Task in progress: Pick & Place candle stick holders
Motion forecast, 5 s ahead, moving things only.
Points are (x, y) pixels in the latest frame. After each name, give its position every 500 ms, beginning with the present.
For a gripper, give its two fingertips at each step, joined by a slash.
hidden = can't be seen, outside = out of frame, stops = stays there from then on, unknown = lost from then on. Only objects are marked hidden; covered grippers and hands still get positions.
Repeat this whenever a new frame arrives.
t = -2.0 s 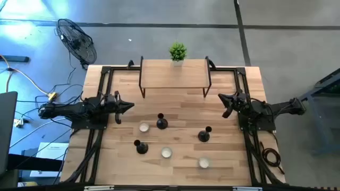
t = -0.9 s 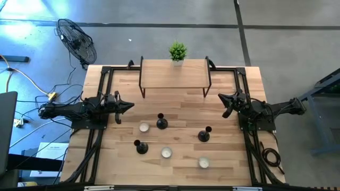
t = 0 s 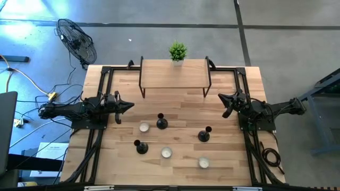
robot's left gripper: (134, 104)/(134, 104) (135, 106)/(135, 106) (133, 98)/(134, 100) (133, 97)/(134, 102) (130, 93)/(131, 99) (129, 90)/(130, 95) (128, 89)/(130, 95) (128, 90)/(130, 94) (129, 91)/(130, 96) (130, 93)/(131, 98) (132, 96)/(132, 101)
robot's right gripper: (218, 94)/(218, 94) (218, 94)/(218, 94) (218, 95)/(218, 94) (218, 95)/(218, 94) (219, 93)/(219, 93) (221, 90)/(221, 90) (221, 90)/(223, 88) (230, 91)/(231, 84) (221, 104)/(222, 96) (218, 119)/(221, 113) (210, 125)/(214, 120)

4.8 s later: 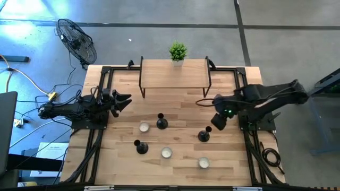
robot's right gripper: (214, 122)/(218, 117) (208, 126)/(213, 123) (202, 127)/(206, 123) (199, 126)/(203, 123) (199, 127)/(204, 122) (199, 128)/(206, 122) (203, 129)/(210, 122) (206, 130)/(214, 123) (205, 132)/(213, 124) stops

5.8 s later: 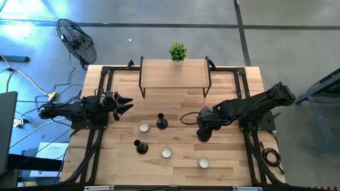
black candlestick holder: (205, 134) (205, 134) (205, 134) (205, 134) (205, 134) (205, 134) (205, 134) (205, 134) (203, 132) (194, 113) (204, 83)
robot's right gripper: (204, 133)/(212, 126) (204, 133)/(212, 125) (205, 133)/(212, 125) (205, 135)/(212, 127) (206, 134)/(212, 127) (208, 131)/(211, 128) (208, 131)/(211, 128) (210, 132)/(213, 129) (211, 129)/(214, 126) (204, 113)/(205, 109) (222, 83)/(225, 79)

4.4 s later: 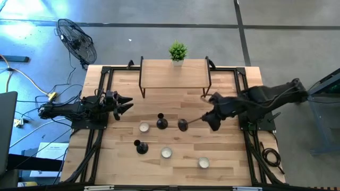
black candlestick holder: (192, 121) (200, 90) (209, 67) (208, 56) (208, 54) (207, 51) (203, 54) (201, 58) (201, 60) stops
robot's right gripper: (203, 119)/(205, 117) (217, 90)/(219, 86) (221, 65)/(224, 62) (211, 57)/(214, 53) (206, 58)/(209, 54) (210, 52)/(213, 49) (208, 53)/(211, 50) (207, 60)/(209, 57) (207, 61)/(209, 58) (205, 62)/(211, 56) (206, 62)/(212, 56)

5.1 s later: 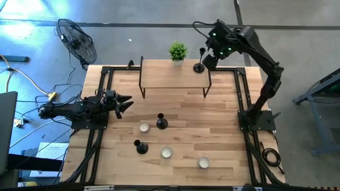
robot's left gripper: (132, 97)/(133, 102) (133, 105)/(132, 111) (129, 97)/(129, 104) (133, 102)/(133, 110) (132, 108)/(134, 115) (131, 106)/(134, 118) (132, 106)/(138, 116) (133, 116)/(142, 124) (135, 116)/(144, 125) (138, 116)/(147, 125) (140, 116)/(148, 126)
robot's right gripper: (207, 62)/(213, 56) (212, 73)/(216, 66) (209, 84)/(213, 76) (201, 100)/(203, 92) (200, 107)/(201, 99) (200, 109)/(201, 100) (200, 108)/(201, 99) (200, 109)/(201, 100) stops

